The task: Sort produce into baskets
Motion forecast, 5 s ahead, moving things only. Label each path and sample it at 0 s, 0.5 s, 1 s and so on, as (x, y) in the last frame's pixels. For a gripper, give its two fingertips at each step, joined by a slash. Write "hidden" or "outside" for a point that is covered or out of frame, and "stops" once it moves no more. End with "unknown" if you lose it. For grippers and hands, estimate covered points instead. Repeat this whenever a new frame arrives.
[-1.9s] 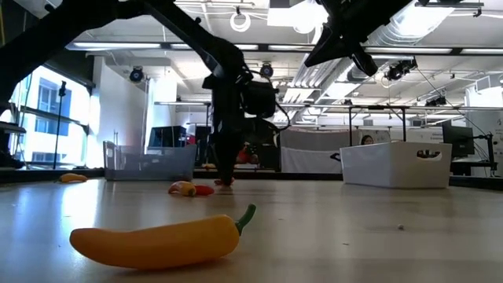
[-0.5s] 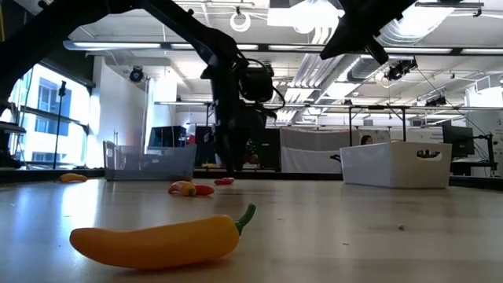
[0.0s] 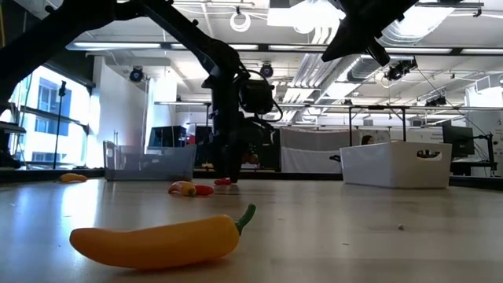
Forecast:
red chili pepper: (223, 182) (198, 163) (174, 145) (154, 137) (154, 175) (154, 175) hidden hidden (154, 175) stops
orange chili pepper: (182, 188) (182, 188) (182, 188) (182, 188) (182, 188) (182, 188) (182, 188) (187, 189) (133, 152) (154, 138) (126, 175)
robot's left gripper: (224, 183)/(233, 183) (228, 179)/(229, 179) (217, 113)/(217, 113) (153, 136)/(154, 136) (146, 137)/(155, 136) (150, 101)/(148, 89) (171, 161)/(155, 163) (186, 195)/(173, 198) (120, 157)/(120, 156) (145, 141)/(145, 141) (135, 139)/(145, 137)
robot's right gripper: (323, 60)/(323, 60) (323, 60)/(323, 60) (330, 70)/(330, 70) (324, 68)/(324, 68) (307, 60)/(307, 60) (305, 57)/(305, 57) (309, 63)/(309, 63) (316, 72)/(316, 72) stops

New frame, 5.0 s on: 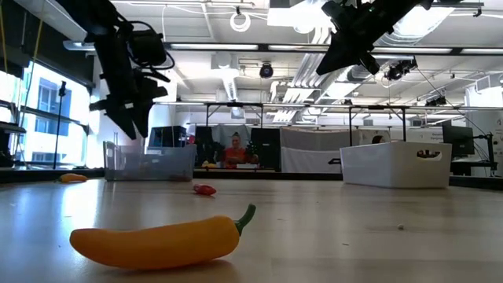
orange chili pepper: (72, 178) (72, 178) (72, 178) (67, 178) (53, 179) (45, 179) stops
robot's left gripper: (135, 139)/(145, 137) (104, 131)/(105, 131) (75, 160)/(75, 160) (72, 175)/(72, 175) (78, 181)/(78, 181) (76, 148)/(76, 148) (66, 169)/(66, 169) (62, 168)/(62, 168) (44, 172)/(44, 172) (73, 161)/(73, 161) (46, 166)/(46, 166)
robot's right gripper: (318, 74)/(318, 74) (318, 74)/(318, 74) (314, 76)/(314, 76) (305, 86)/(305, 86) (305, 80)/(305, 80) (303, 79)/(303, 79) (303, 79)/(303, 79) (304, 79)/(304, 79) (304, 79)/(304, 80) (302, 88)/(302, 88) (301, 96)/(301, 96)

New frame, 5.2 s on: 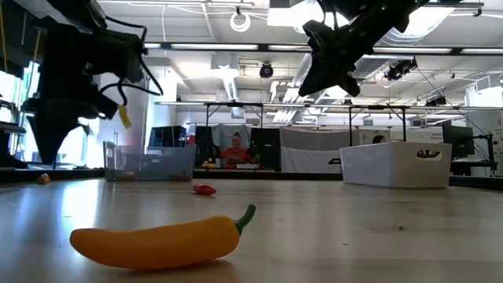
orange chili pepper: (43, 179) (43, 179) (43, 179) (43, 179) (43, 179) (42, 180) (53, 181) (85, 183) (123, 185) (164, 187) (167, 187)
robot's left gripper: (44, 163)/(44, 163) (30, 164)/(30, 164) (51, 166)/(51, 166) (48, 166)/(48, 166) (49, 166)/(49, 166) (26, 175)/(26, 175) (42, 181)/(42, 181) (72, 181)/(72, 181) (123, 186)/(123, 186) (174, 170)/(174, 170) (178, 126)/(179, 125)
robot's right gripper: (300, 95)/(300, 95) (300, 94)/(300, 94) (299, 92)/(299, 92) (302, 95)/(302, 95) (304, 96)/(304, 96) (304, 97)/(305, 97) (304, 97)/(304, 97) (321, 61)/(321, 61) (347, 54)/(347, 54) (351, 56)/(351, 56) (357, 62)/(357, 62)

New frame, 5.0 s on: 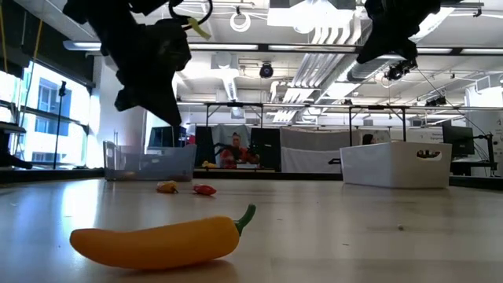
orange chili pepper: (167, 187) (167, 187) (164, 187) (164, 180) (183, 110) (176, 113) (166, 162) (163, 175) stops
robot's left gripper: (178, 126)/(179, 125) (200, 119)/(195, 112) (192, 177)/(172, 182) (168, 190)/(166, 191) (205, 88)/(205, 88) (189, 97)/(189, 97) (167, 121)/(173, 122) (181, 69)/(189, 62) (187, 66)/(195, 54) (193, 53)/(200, 37) (176, 23)/(179, 7)
robot's right gripper: (357, 62)/(357, 62) (361, 65)/(361, 65) (360, 66)/(360, 66) (360, 67)/(360, 67) (358, 74)/(358, 74) (354, 85)/(354, 85) (348, 81)/(348, 81) (352, 59)/(352, 59) (342, 66)/(342, 66) (319, 64)/(319, 64) (267, 19)/(267, 21)

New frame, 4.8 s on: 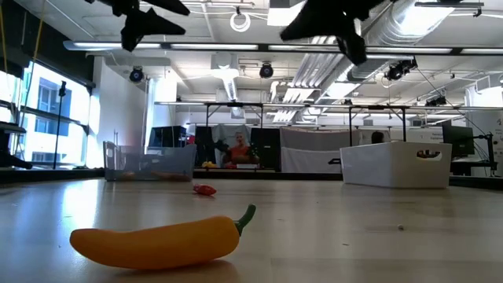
red chili pepper: (204, 189) (204, 189) (204, 189) (207, 190) (255, 187) (274, 158) (216, 127) (180, 153) (178, 177) stops
robot's left gripper: (187, 34)/(191, 17) (158, 32)/(161, 17) (158, 33)/(160, 18) (157, 34)/(160, 18) (161, 26)/(164, 9) (162, 27)/(166, 10) outside outside outside (157, 4)/outside outside
robot's right gripper: (285, 40)/(285, 40) (252, 10)/(260, 28) (188, 111)/(208, 122) (193, 191)/(210, 191) (242, 191)/(242, 191) (299, 154)/(299, 154) (195, 116)/(195, 116) (172, 124)/(181, 130) (195, 127)/(209, 133) (308, 105)/(319, 120) (356, 124)/(367, 140)

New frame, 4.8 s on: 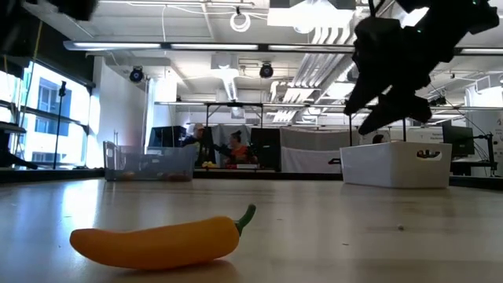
orange chili pepper: hidden hidden hidden hidden (161, 108) (152, 167) (149, 174) stops
robot's left gripper: outside outside outside outside (174, 92)/(174, 92) (157, 123)/(161, 125) (121, 82)/(127, 66) outside outside outside (68, 121)/(67, 121)
robot's right gripper: (344, 113)/(357, 131) (351, 126)/(360, 140) (353, 126)/(362, 141) (350, 126)/(359, 140) (332, 120)/(347, 136) (332, 116)/(350, 134) (340, 119)/(355, 136) (353, 132)/(369, 145) stops

